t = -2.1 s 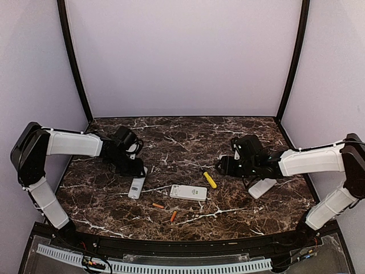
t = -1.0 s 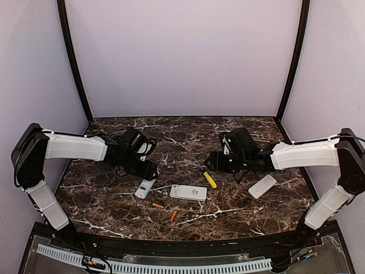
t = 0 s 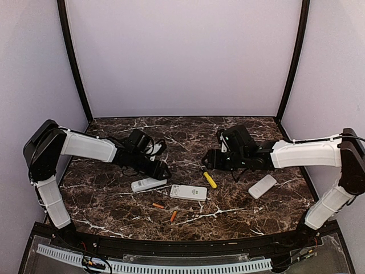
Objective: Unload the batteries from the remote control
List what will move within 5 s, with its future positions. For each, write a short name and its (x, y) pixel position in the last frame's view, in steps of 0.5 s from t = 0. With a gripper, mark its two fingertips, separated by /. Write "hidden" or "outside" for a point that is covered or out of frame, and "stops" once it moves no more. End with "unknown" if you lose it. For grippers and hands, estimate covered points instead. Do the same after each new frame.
robot's left gripper: (159, 174)/(171, 176) (137, 162)/(149, 160) (124, 185)/(135, 180) (129, 187)/(137, 182) stops
robot's right gripper: (202, 161)/(216, 163) (187, 167)/(197, 167) (168, 171)/(175, 171) (160, 175)/(166, 175) (157, 175)/(162, 175) (157, 176)/(162, 176) (157, 176)/(162, 176) (157, 177)/(162, 176) (156, 177)/(161, 177) (154, 171)/(160, 171) (157, 169)/(164, 169)

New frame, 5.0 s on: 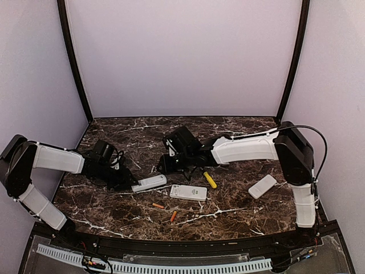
small white battery cover: (155, 180) (155, 180) (155, 180) (155, 180) (155, 180) (154, 180) (153, 177) (153, 176) (154, 171) stops
robot's left gripper: (131, 187)/(138, 183) (131, 187)/(138, 183) (131, 187)/(138, 183) (131, 187)/(138, 183) (131, 187)/(138, 183) (131, 187)/(138, 183) (131, 187)/(137, 184) (130, 188)/(137, 184) (125, 182)/(135, 178) (137, 165)/(149, 161) (147, 175)/(159, 173)
robot's right gripper: (157, 170)/(165, 169) (157, 174)/(165, 174) (156, 176)/(163, 175) (155, 177)/(161, 176) (155, 177)/(161, 176) (154, 174)/(160, 174) (149, 169)/(155, 169) (146, 169)/(152, 169) (149, 166)/(159, 164) (179, 155)/(193, 154) (188, 160)/(201, 160)

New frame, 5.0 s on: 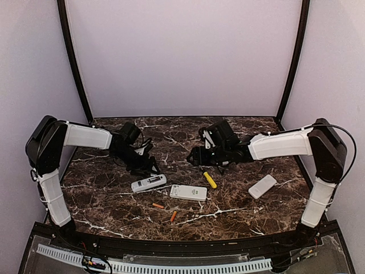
yellow-handled screwdriver: (208, 178) (208, 178) (208, 178) (208, 178) (208, 178) (208, 178) (208, 178) hidden (169, 144) (165, 142) (160, 139)
robot's left gripper: (147, 175)/(159, 173) (153, 176)/(165, 176) (158, 177)/(169, 177) (162, 178)/(172, 179) (132, 135)/(144, 132) (114, 132)/(127, 129) (113, 132)/(126, 128) (113, 125)/(125, 122) (137, 128)/(143, 127) (149, 135)/(149, 133) (146, 130)/(145, 128)
robot's right gripper: (188, 159)/(201, 160) (189, 161)/(203, 161) (190, 161)/(203, 162) (196, 160)/(210, 161) (209, 171)/(220, 172) (207, 180)/(215, 180) (209, 182)/(212, 182) (211, 172)/(213, 171) (183, 157)/(184, 157) (159, 157)/(160, 157) (166, 151)/(167, 150)

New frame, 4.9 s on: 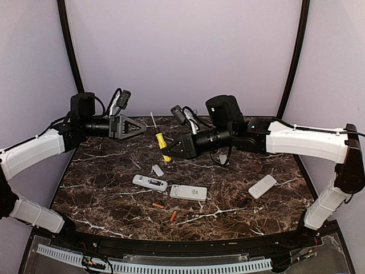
yellow-handled screwdriver: (161, 139) (155, 141) (150, 144) (149, 139) (148, 131) (144, 118) (143, 116) (145, 114) (154, 113) (163, 112) (174, 122)
robot's left gripper: (146, 130)/(146, 129) (147, 129)/(144, 127) (148, 131)/(146, 129) (147, 129)/(147, 129) (141, 115)/(141, 115) (134, 105)/(134, 105) (131, 103)/(131, 102) (132, 103)/(131, 103) (133, 103)/(133, 103) (135, 105)/(133, 102) (128, 130)/(137, 123)
robot's right gripper: (164, 152)/(165, 152) (158, 154)/(160, 154) (155, 157)/(156, 156) (155, 156)/(157, 155) (161, 142)/(171, 142) (150, 124)/(157, 126) (147, 116)/(152, 118) (145, 116)/(148, 117) (144, 118)/(146, 118) (146, 118)/(147, 118) (189, 113)/(192, 114)

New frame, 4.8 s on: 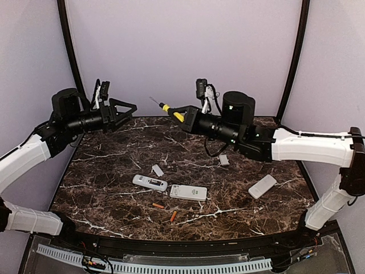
yellow-handled screwdriver: (169, 111) (183, 146) (181, 168) (172, 176) (171, 179) (171, 181) (172, 182) (172, 182) (171, 181) stops
robot's left gripper: (131, 116)/(135, 107) (127, 164)/(140, 159) (128, 174)/(141, 172) (129, 177)/(142, 176) (131, 179)/(145, 179) stops
robot's right gripper: (170, 112)/(173, 113) (196, 142)/(199, 142) (179, 171)/(182, 171) (172, 178)/(175, 178) (171, 180)/(174, 180) (171, 181)/(174, 182) (172, 182)/(175, 183) (172, 182)/(175, 183) (172, 182)/(175, 183) (171, 178)/(174, 178) (171, 178)/(174, 179)

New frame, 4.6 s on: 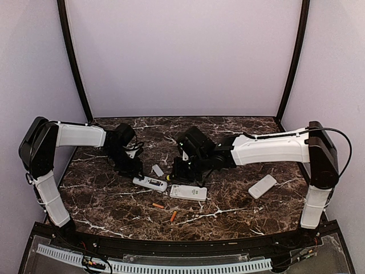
yellow-handled screwdriver: (170, 178) (171, 179) (171, 180) (171, 180) (170, 180) (162, 177) (170, 179) (171, 181) stops
robot's right gripper: (171, 178)/(174, 178) (171, 178)/(174, 179) (171, 180)/(174, 181) (171, 181)/(174, 182) (170, 180)/(173, 181) (160, 176)/(163, 178) (172, 179)/(175, 180) (171, 181)/(174, 182) stops

